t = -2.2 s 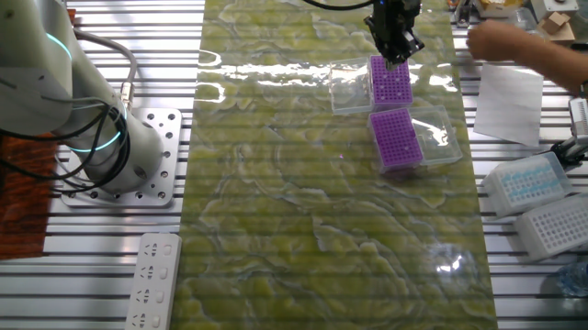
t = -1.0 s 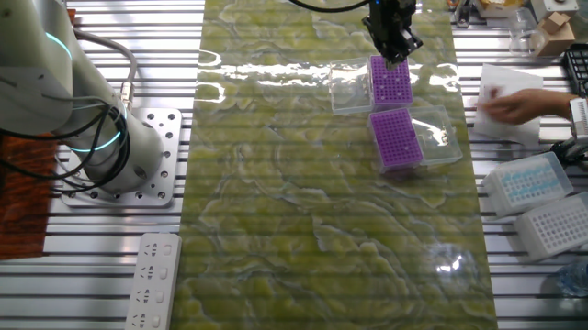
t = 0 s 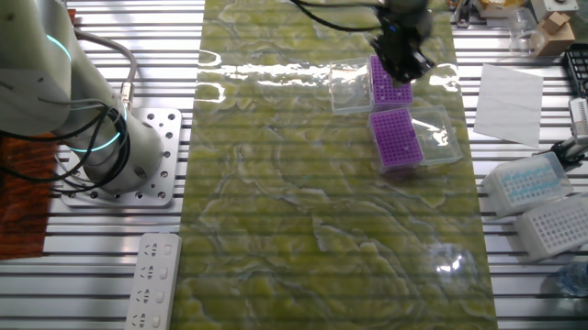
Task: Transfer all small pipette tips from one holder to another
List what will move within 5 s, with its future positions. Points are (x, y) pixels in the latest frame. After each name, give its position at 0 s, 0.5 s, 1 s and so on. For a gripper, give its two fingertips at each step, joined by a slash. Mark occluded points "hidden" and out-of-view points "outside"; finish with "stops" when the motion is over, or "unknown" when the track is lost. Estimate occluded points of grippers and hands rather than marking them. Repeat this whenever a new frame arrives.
gripper: (399, 88)/(399, 88) (429, 100)/(429, 100) (431, 108)/(431, 108) (428, 120)/(428, 120) (430, 124)/(430, 124) (435, 120)/(435, 120) (434, 120)/(434, 120) (434, 120)/(434, 120) (434, 120)/(434, 120) (433, 120)/(433, 120) (438, 122)/(438, 123)

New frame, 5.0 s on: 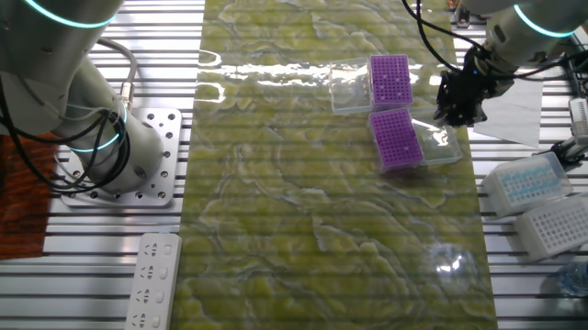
gripper: (438, 122)/(438, 123) (439, 123)/(442, 131) (439, 127)/(443, 134) (439, 128)/(443, 135) (439, 129)/(443, 136) (441, 131)/(441, 132) (443, 122)/(443, 123) (443, 114)/(443, 115) (441, 103)/(442, 104) (439, 96)/(440, 97) (437, 91)/(438, 92)

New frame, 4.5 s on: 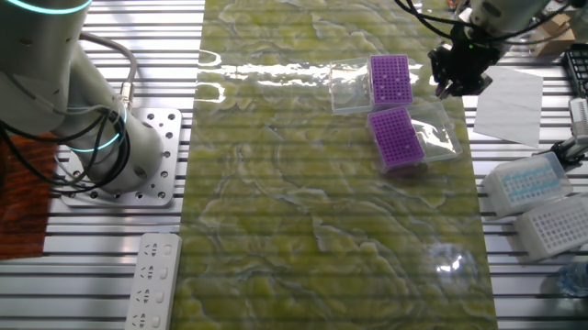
gripper: (439, 96)/(440, 97) (437, 91)/(438, 92) (429, 82)/(430, 82) (423, 71)/(424, 72) (419, 60)/(420, 60) (421, 57)/(422, 58) stops

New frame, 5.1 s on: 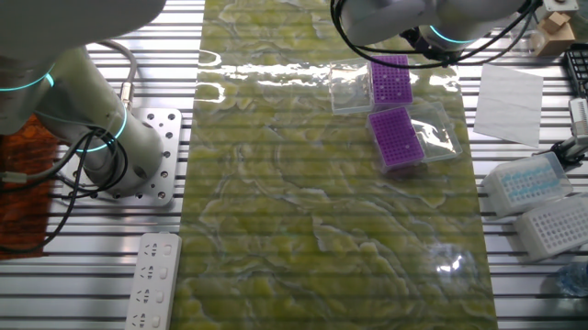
gripper: (421, 53)/(422, 54) (421, 53)/(422, 54) (421, 55)/(422, 55) (419, 52)/(420, 52) (415, 49)/(416, 50) (413, 46)/(414, 47) (412, 47)/(413, 47) (411, 47)/(412, 47) (410, 48)/(411, 48) (407, 50)/(409, 50) (406, 52)/(407, 53)

